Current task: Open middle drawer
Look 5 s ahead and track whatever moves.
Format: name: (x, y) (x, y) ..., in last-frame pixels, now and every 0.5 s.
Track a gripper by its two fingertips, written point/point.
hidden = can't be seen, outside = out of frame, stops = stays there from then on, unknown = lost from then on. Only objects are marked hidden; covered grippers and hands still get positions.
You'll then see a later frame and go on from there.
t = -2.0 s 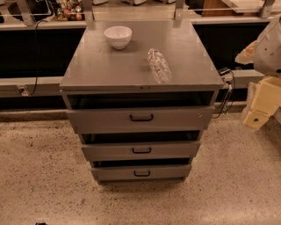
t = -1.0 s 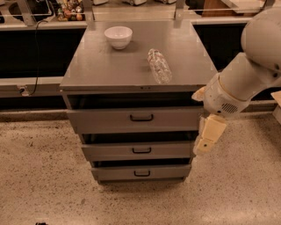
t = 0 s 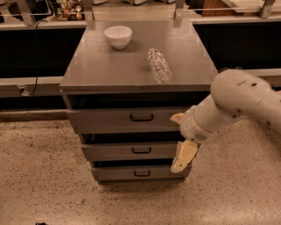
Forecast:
robot gripper: (171, 118)/(174, 171) (168, 118)/(169, 168) (162, 128)/(163, 174) (161, 131)/(162, 177) (161, 133)/(161, 178) (160, 137)/(160, 180) (158, 140)/(159, 183) (157, 139)/(160, 181) (158, 137)/(163, 178) (158, 137)/(163, 178) (159, 141)/(164, 181)

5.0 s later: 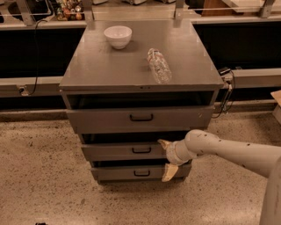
gray drawer with black handle: (141, 148) (141, 148) (141, 148) (141, 148) (141, 148) (141, 148) (141, 149) (141, 151) (142, 154) stops
robot gripper: (159, 141)/(164, 181) (159, 140)/(163, 180) (159, 140)/(163, 179) (159, 140)/(163, 177) (161, 138)/(162, 176) (161, 139)/(161, 170) (160, 140)/(160, 167) (162, 142)/(163, 171) (166, 138)/(167, 178) (165, 139)/(166, 179) (164, 148)/(165, 179)

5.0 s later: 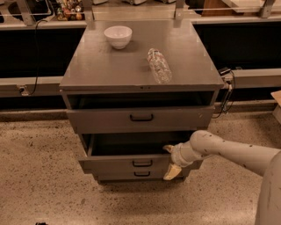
robot gripper: (164, 148)/(165, 179) (162, 154)/(163, 176) (161, 161)/(162, 175) (160, 166)/(161, 171) (160, 164)/(161, 173) (159, 153)/(164, 183) (162, 147)/(169, 187) (163, 154)/(167, 181) (163, 156)/(166, 177) (163, 159)/(166, 179) (160, 154)/(166, 182)

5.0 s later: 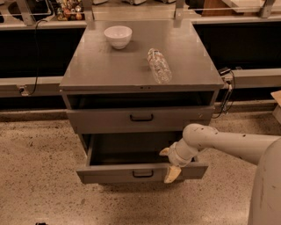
robot gripper: (160, 154)/(166, 182) (160, 138)/(166, 180) (161, 138)/(164, 168) (164, 145)/(164, 156) (168, 150)/(168, 154) (169, 152)/(169, 154) (168, 152)/(169, 154) (168, 155)/(169, 158) (168, 160)/(169, 163) (168, 165)/(169, 167) (166, 167)/(168, 171)

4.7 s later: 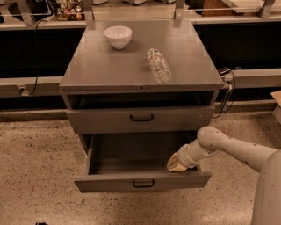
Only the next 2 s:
gray drawer with black handle: (143, 163) (143, 163) (143, 165) (143, 168) (144, 171)
robot gripper: (167, 167)/(169, 170) (165, 168)/(167, 171) (166, 173)/(168, 176) (167, 180)/(169, 183) (169, 186)/(171, 190)

